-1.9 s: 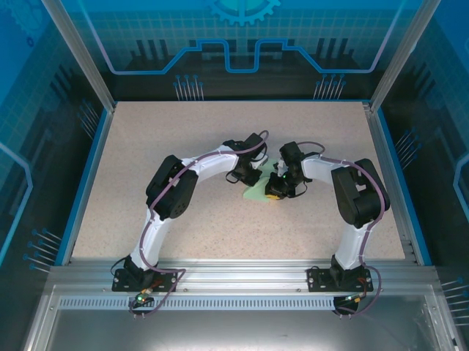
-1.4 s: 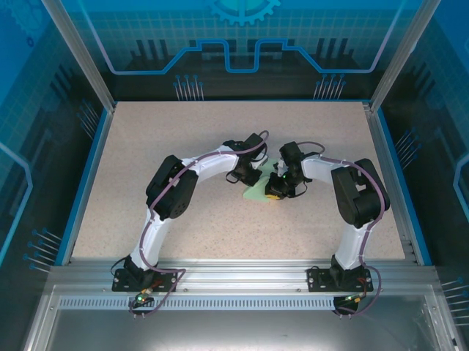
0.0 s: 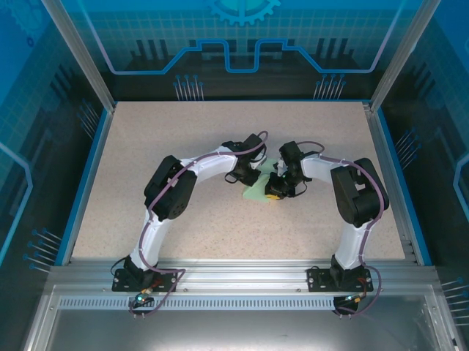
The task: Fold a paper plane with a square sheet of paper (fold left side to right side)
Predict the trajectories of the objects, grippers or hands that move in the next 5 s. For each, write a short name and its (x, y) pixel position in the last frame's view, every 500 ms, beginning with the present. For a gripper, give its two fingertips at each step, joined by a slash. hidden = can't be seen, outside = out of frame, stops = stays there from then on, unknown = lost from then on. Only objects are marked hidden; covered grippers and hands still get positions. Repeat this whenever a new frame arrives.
robot's left gripper: (247, 180)/(249, 181) (248, 180)/(250, 181) (248, 181)/(250, 182) (248, 181)/(250, 182) (248, 181)/(250, 182) (248, 181)/(250, 182) (249, 181)/(250, 182) (245, 178)/(252, 182) (249, 176)/(258, 179) (251, 189)/(259, 191) (247, 195)/(255, 197)
robot's right gripper: (266, 196)/(268, 197) (266, 196)/(268, 197) (266, 196)/(268, 197) (267, 189)/(269, 190) (261, 177)/(263, 178) (259, 177)/(261, 178) (262, 181)/(263, 182) stops

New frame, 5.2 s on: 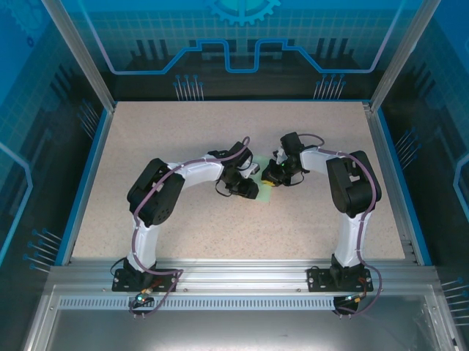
robot's left gripper: (247, 195)/(254, 197) (245, 196)/(252, 198) (236, 200)/(242, 201) (246, 193)/(253, 193) (245, 195)/(250, 196) (244, 195)/(249, 196) (244, 195)/(249, 196) (244, 195)/(248, 196) (244, 195)/(249, 195) (261, 181)/(266, 181) (260, 192)/(265, 193)
robot's right gripper: (262, 182)/(264, 183) (262, 182)/(264, 183) (262, 182)/(263, 183) (262, 182)/(263, 183) (263, 182)/(263, 182) (253, 189)/(253, 189) (252, 189)/(252, 189) (261, 186)/(261, 186) (270, 183)/(270, 183) stops

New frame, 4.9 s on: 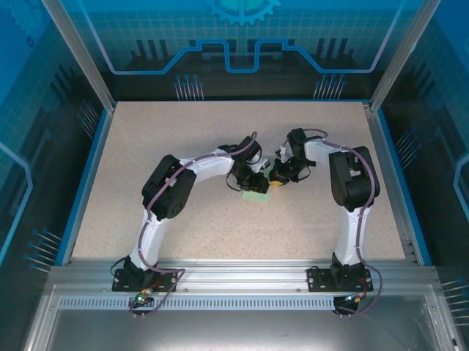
light green folded paper: (259, 179) (259, 179) (260, 179) (260, 178) (260, 178) (260, 178) (261, 178) (262, 165) (263, 143) (264, 121) (259, 118)
robot's left gripper: (260, 192)/(265, 193) (256, 193)/(261, 193) (249, 197)/(253, 197) (234, 199)/(239, 198) (236, 182)/(244, 181) (247, 181)/(252, 180) (248, 180)/(250, 180) (246, 179)/(250, 178) (227, 162)/(241, 158) (234, 141)/(243, 136) (248, 141)/(251, 139)
robot's right gripper: (270, 183)/(270, 183) (270, 183)/(270, 183) (270, 183)/(270, 183) (270, 183)/(270, 183) (281, 164)/(295, 170) (279, 181)/(292, 188) (264, 176)/(275, 183) (259, 178)/(266, 183) (262, 168)/(262, 168) (270, 126)/(270, 126) (262, 129)/(262, 129)

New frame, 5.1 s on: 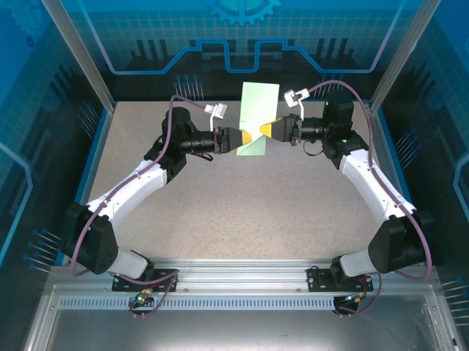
light green folded paper: (258, 118) (258, 124) (253, 146) (248, 168) (244, 185) stops
robot's left gripper: (248, 140)/(251, 139) (248, 142)/(248, 141) (236, 157)/(237, 157) (238, 190)/(241, 191) (252, 182)/(272, 185) (219, 183)/(235, 175) (221, 185)/(237, 176) (222, 187)/(238, 179) (228, 189)/(241, 181) (233, 185)/(242, 179) (234, 185)/(237, 183)
robot's right gripper: (261, 129)/(261, 129) (266, 132)/(267, 130) (307, 164)/(328, 173) (321, 175)/(346, 187) (308, 177)/(330, 187) (257, 161)/(272, 167) (245, 163)/(260, 169) stops

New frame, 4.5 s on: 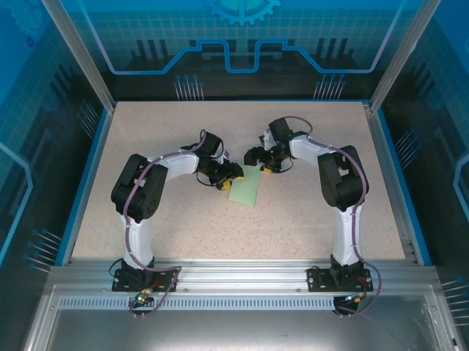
robot's left gripper: (233, 185)/(242, 179) (234, 185)/(237, 183) (234, 185)/(235, 185) (235, 186)/(235, 186) (235, 186)/(236, 186) (235, 186)/(236, 186) (224, 182)/(233, 177) (246, 166)/(253, 163) (251, 178)/(258, 175) stops
robot's right gripper: (246, 165)/(260, 170) (245, 165)/(260, 170) (251, 167)/(270, 168) (244, 217)/(258, 201) (231, 209)/(241, 192) (233, 200)/(235, 196) (238, 200)/(238, 200) (239, 202)/(239, 202) (239, 202)/(239, 202) (241, 203)/(241, 203) (245, 197)/(245, 197)

